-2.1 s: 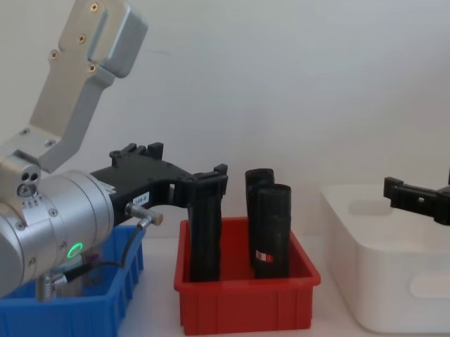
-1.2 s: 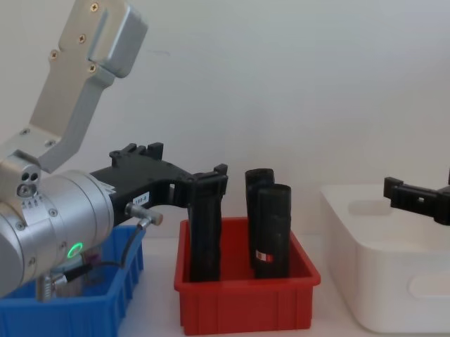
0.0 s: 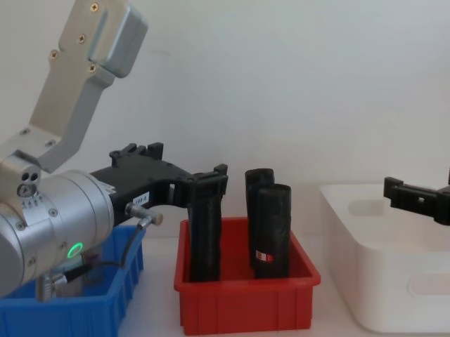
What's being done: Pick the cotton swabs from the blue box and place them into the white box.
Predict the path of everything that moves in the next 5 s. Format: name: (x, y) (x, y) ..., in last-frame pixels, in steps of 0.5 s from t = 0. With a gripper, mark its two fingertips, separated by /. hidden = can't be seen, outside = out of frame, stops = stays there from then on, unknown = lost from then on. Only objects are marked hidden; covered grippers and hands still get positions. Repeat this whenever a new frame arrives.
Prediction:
clear cotton swab jar with light blue lid: (63, 279) (63, 279) (63, 279) (63, 279) (63, 279) (63, 279) (63, 279) (66, 279) (62, 277) (79, 240) (96, 203)
left gripper: (156, 150)/(221, 171) (143, 159)/(211, 177) (110, 176)/(178, 191) (73, 199)/(133, 212) (41, 224)/(102, 236) (25, 243)/(86, 254) (28, 251)/(86, 260) (37, 258)/(84, 267) (44, 258)/(79, 265) (63, 217)/(98, 223) (83, 175)/(116, 180)

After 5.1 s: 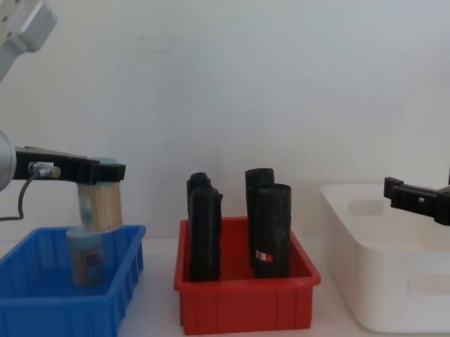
clear cotton swab jar with light blue lid: (99, 196) (144, 167) (177, 150) (190, 145) (194, 142) (197, 141) (197, 141) (197, 141) (196, 141) stops
left gripper: (87, 166)/(120, 172) (133, 136)/(163, 140) (169, 116)/(196, 119) (183, 109)/(209, 111) (187, 107)/(213, 108) (190, 105)/(216, 106) (190, 105)/(216, 106) (190, 105)/(216, 106) (189, 105)/(216, 106) (186, 105)/(218, 106) (180, 104)/(220, 106)
right gripper: (390, 187)/(449, 176) (390, 187)/(449, 176) (389, 187)/(449, 175) (358, 180)/(418, 164) (308, 168)/(366, 146) (263, 161)/(318, 135) (226, 164)/(279, 138) (198, 168)/(251, 143) (184, 169)/(235, 147) (178, 170)/(220, 152) (175, 171)/(210, 155)

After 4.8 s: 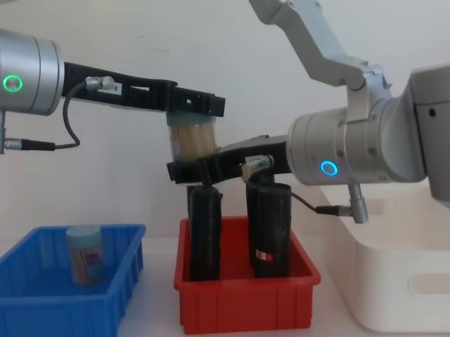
clear cotton swab jar with light blue lid: (193, 140) (193, 140) (222, 131) (285, 118) (360, 117) (386, 167) (399, 229) (412, 272) (424, 288) stops
left gripper: (185, 105)/(219, 106) (172, 103)/(222, 106) (172, 103)/(222, 106) (172, 103)/(222, 106) (172, 103)/(222, 106) (172, 103)/(222, 106) (172, 103)/(222, 106) (172, 103)/(222, 106) (172, 103)/(222, 106) (172, 103)/(223, 107) (171, 109)/(223, 114)
right gripper: (174, 171)/(211, 154) (176, 171)/(210, 155) (202, 161)/(234, 147) (263, 145)/(295, 135) (336, 143)/(369, 134) (364, 170)/(400, 160) (379, 204)/(419, 193) (387, 220)/(432, 208) (385, 211)/(436, 197) (394, 178)/(444, 167) (401, 154)/(449, 145)

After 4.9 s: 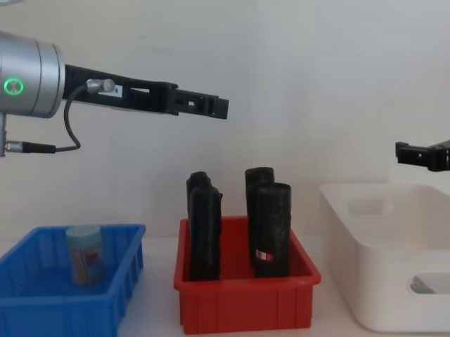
left gripper: (172, 104)/(223, 108) (167, 130)/(221, 138) (163, 140)/(221, 157) (159, 146)/(221, 169) (157, 149)/(221, 171) stops
right gripper: (401, 152)/(449, 143) (399, 164)/(449, 153) (395, 176)/(449, 165) (392, 185)/(449, 173) (391, 186)/(449, 175) (377, 191)/(436, 178) (360, 196)/(419, 182) (337, 203)/(395, 186) (292, 212)/(344, 194) (271, 216)/(317, 200) (255, 218)/(295, 205)

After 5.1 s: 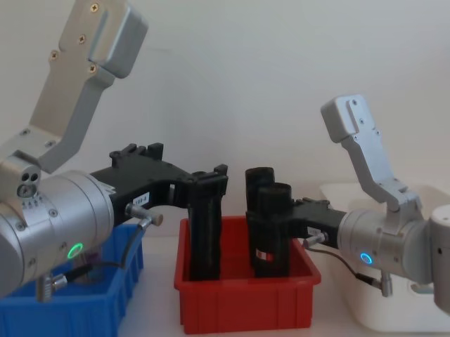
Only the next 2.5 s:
clear cotton swab jar with light blue lid: (424, 288) (424, 288) (424, 288) (424, 288) (424, 288) (435, 286)
black roll of trash bags: (272, 233) (273, 214) (288, 184) (323, 139) (383, 135) (425, 240)
right gripper: (252, 219)/(291, 206) (255, 196)/(291, 185) (272, 164)/(305, 154) (309, 118)/(341, 108) (368, 107)/(400, 99) (390, 109)/(443, 100)

